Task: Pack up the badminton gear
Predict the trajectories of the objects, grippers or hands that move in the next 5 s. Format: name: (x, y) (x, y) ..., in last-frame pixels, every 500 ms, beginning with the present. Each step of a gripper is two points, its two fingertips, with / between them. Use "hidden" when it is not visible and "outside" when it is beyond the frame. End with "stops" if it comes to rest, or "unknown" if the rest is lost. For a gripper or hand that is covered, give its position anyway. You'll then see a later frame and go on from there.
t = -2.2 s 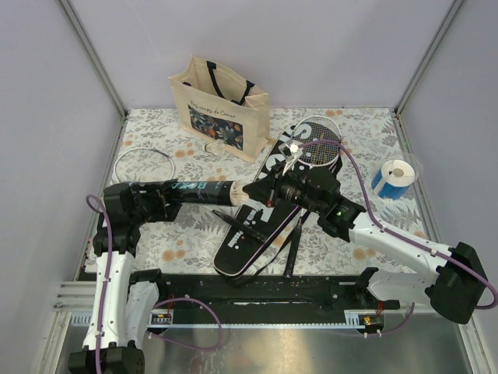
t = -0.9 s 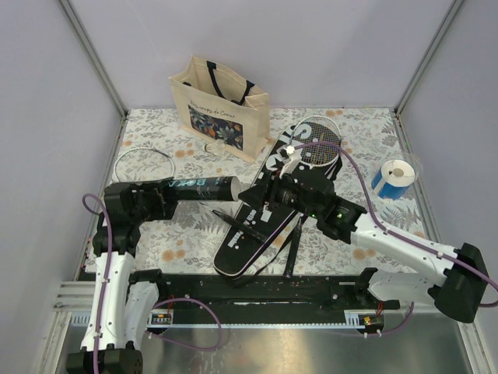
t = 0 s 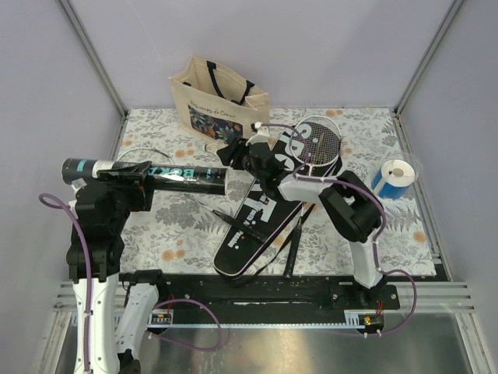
black shuttlecock tube: (145, 176) (147, 178) (148, 179) (145, 178) (145, 181) (155, 184) (163, 186) (166, 187) (169, 187) stops
white shuttlecock: (215, 147) (215, 147) (215, 147) (210, 149) (216, 161) (247, 166) (264, 177) (255, 188) (245, 195) hidden hidden
robot's left gripper: (152, 182)/(148, 162) (155, 185)/(152, 165) (155, 185)/(151, 165) (153, 185)/(148, 165) (153, 187)/(149, 167) (161, 191)/(157, 170) (168, 196)/(165, 176) (170, 195)/(168, 175) (174, 195)/(171, 175) stops
robot's right gripper: (219, 151)/(230, 153) (212, 143)/(222, 148) (214, 143)/(222, 150) (214, 147)/(214, 147) (222, 159)/(222, 159) (256, 168)/(256, 168) (277, 176)/(277, 176) (266, 189)/(266, 189) (245, 194)/(245, 194) (232, 190)/(232, 190) (225, 190)/(225, 190)

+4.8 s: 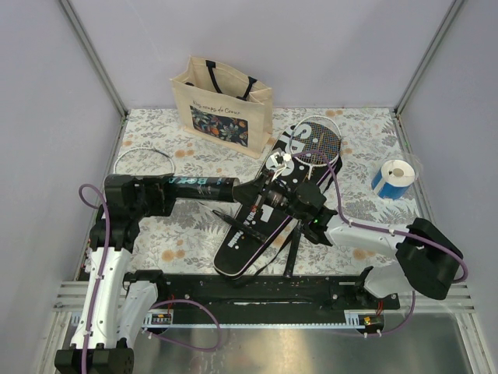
black shuttlecock tube: (172, 188) (172, 188) (173, 191) (174, 199) (168, 201) (166, 202) (167, 202) (172, 202) (178, 203) (182, 203) (185, 203)
translucent white tube cap: hidden hidden hidden hidden hidden hidden hidden hidden (321, 198) (281, 201) (256, 215)
robot's left gripper: (176, 195)/(173, 175) (177, 196)/(174, 176) (177, 196)/(173, 176) (177, 205)/(176, 186) (168, 207)/(171, 189) (169, 209)/(172, 191) (170, 209)/(171, 190) (175, 209)/(176, 190) (180, 210)/(180, 190) (185, 211)/(184, 191) (188, 210)/(186, 190)
robot's right gripper: (226, 190)/(226, 190) (227, 192)/(230, 190) (251, 193)/(258, 188) (278, 211)/(287, 211) (316, 222)/(326, 228) (333, 231)/(339, 238) (334, 236)/(339, 243) (336, 236)/(336, 236) (330, 200)/(330, 200) (286, 199)/(286, 199) (259, 209)/(259, 209)

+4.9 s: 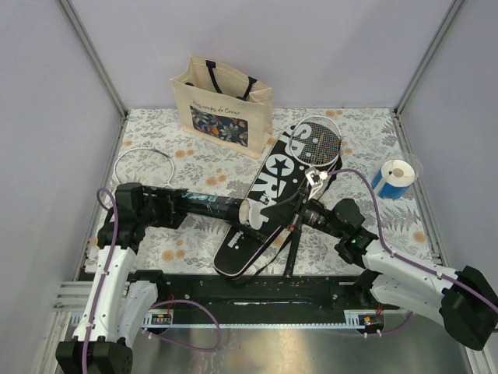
black shuttlecock tube: (184, 203) (187, 203) (186, 201) (187, 202) (187, 202) (187, 202) (191, 202) (197, 207) (201, 212) stops
translucent white tube cap: (257, 215) (248, 211) (246, 206) (247, 206) (236, 208) (225, 209) (226, 218) (226, 228) (223, 236) (215, 238) (213, 226)
robot's left gripper: (187, 210)/(186, 191) (190, 212)/(188, 192) (191, 210)/(188, 190) (191, 212)/(189, 192) (192, 212)/(189, 192) (190, 212)/(186, 192) (188, 208)/(185, 188) (197, 213)/(197, 192) (201, 214)/(201, 194) (203, 215)/(202, 194) (204, 218)/(203, 192)
robot's right gripper: (261, 210)/(261, 210) (254, 205)/(254, 205) (251, 199)/(251, 199) (248, 200)/(252, 197) (242, 204)/(247, 200) (225, 204)/(231, 201) (225, 205)/(235, 196) (252, 225)/(267, 194) (224, 232)/(228, 200) (206, 234)/(204, 202) (203, 231)/(201, 204)

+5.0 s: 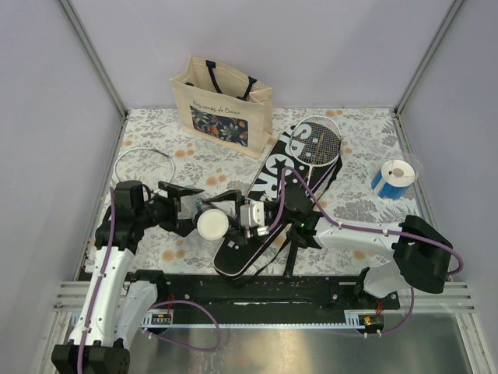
black shuttlecock tube: (204, 212) (233, 187) (262, 162) (322, 170) (355, 172) (364, 174) stops
translucent white tube cap: (212, 224) (235, 176) (258, 127) hidden hidden hidden hidden (378, 130) stops
robot's left gripper: (204, 218)/(203, 191) (202, 215)/(200, 186) (171, 190)/(184, 172) (170, 196)/(191, 188) (170, 197)/(192, 191) (167, 203)/(189, 194) (182, 213)/(199, 198) (194, 218)/(207, 202) (197, 220)/(210, 205) (198, 204)/(199, 202) (186, 200)/(187, 200)
robot's right gripper: (204, 229)/(202, 201) (223, 205)/(227, 179) (249, 152)/(268, 137) (322, 133)/(347, 130) (349, 133)/(369, 135) (359, 136)/(382, 140) (337, 146)/(355, 154) (312, 185)/(324, 191) (307, 185)/(317, 191) stops

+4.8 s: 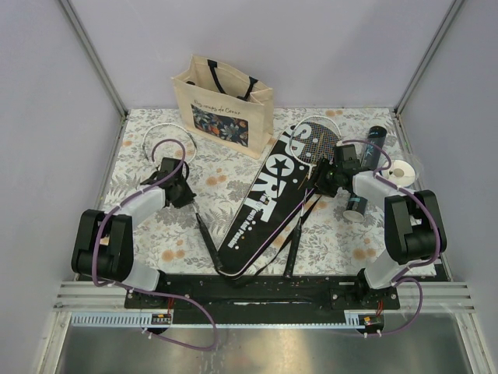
white racket with black grip: (187, 195) (179, 190) (172, 185) (171, 188) stops
white racket with black grip: (307, 195) (307, 195) (307, 195) (306, 195) (309, 197) (317, 191) (328, 203) (330, 202) stops
robot's left gripper: (191, 201)/(191, 200) (176, 202)/(177, 201) (174, 189)/(175, 188) (171, 193)/(179, 189) (190, 180)/(204, 175) (237, 208)/(253, 213) (256, 224)/(269, 235) (262, 230)/(263, 231) (266, 226)/(266, 227) (267, 227)/(269, 228) (264, 227)/(268, 231)
robot's right gripper: (305, 186)/(316, 191) (305, 188)/(315, 194) (305, 188)/(313, 192) (302, 194)/(305, 196) (306, 195)/(308, 196) (313, 190)/(315, 191) (324, 204)/(326, 205) (327, 203)/(329, 203) stops

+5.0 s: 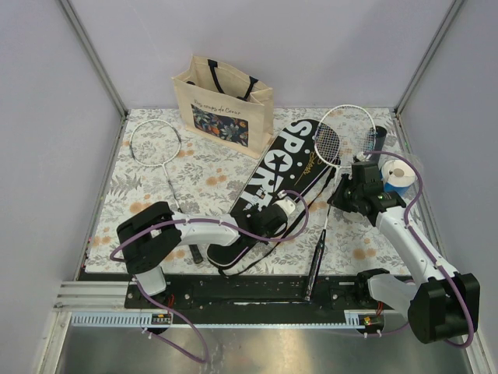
white racket with black grip: (331, 200) (331, 201) (330, 202) (329, 203) (330, 208) (331, 215) (331, 218) (331, 219) (334, 223) (335, 234) (333, 239)
robot's left gripper: (265, 228)/(267, 229) (270, 225)/(270, 225) (268, 223)/(273, 228) (267, 224)/(271, 228) (269, 224)/(269, 224) (267, 217)/(272, 220) (265, 220)/(272, 226) (269, 223)/(269, 223) (270, 216)/(270, 216) (270, 206)/(271, 206) (271, 201)/(271, 201)
robot's right gripper: (329, 201)/(331, 202) (328, 202)/(330, 203) (328, 202)/(329, 203) (327, 203)/(329, 203) (328, 206)/(329, 206) (329, 217)/(330, 218) (329, 216)/(331, 217) (330, 216)/(331, 217) (331, 220)/(332, 220) (334, 230)/(335, 230) (331, 235)/(332, 236)

